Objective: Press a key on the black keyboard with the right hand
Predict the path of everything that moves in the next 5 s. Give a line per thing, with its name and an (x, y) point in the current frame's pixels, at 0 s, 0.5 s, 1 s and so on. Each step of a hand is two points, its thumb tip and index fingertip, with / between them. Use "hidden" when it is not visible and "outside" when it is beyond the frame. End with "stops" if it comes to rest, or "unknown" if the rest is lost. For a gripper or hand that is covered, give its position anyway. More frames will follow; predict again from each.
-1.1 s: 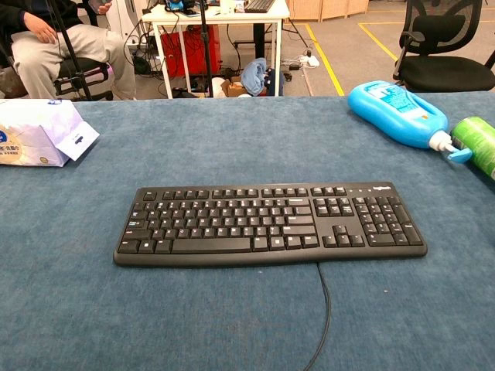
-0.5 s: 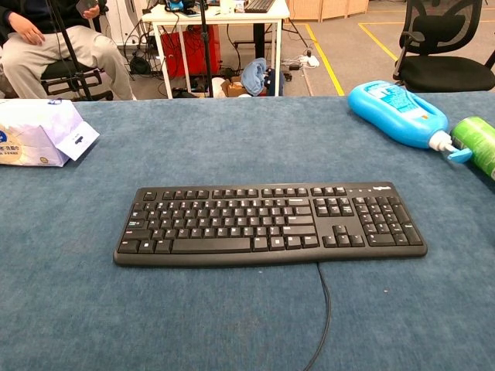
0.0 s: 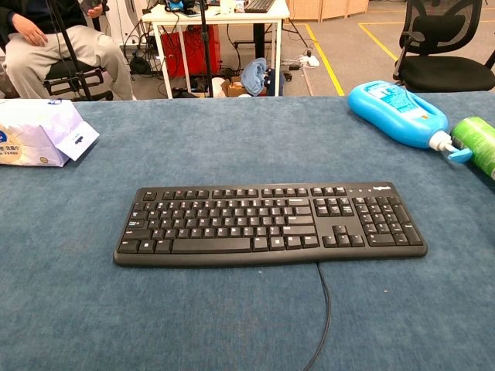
right robot hand: outside outside (485, 259)/(411, 204) (436, 277)/(368, 228) (404, 274)/(345, 231) (398, 272)/(348, 235) (390, 272)/(343, 236) (389, 275)/(343, 240) (390, 276)/(344, 239) (410, 239)/(362, 197) (466, 177)/(413, 105)

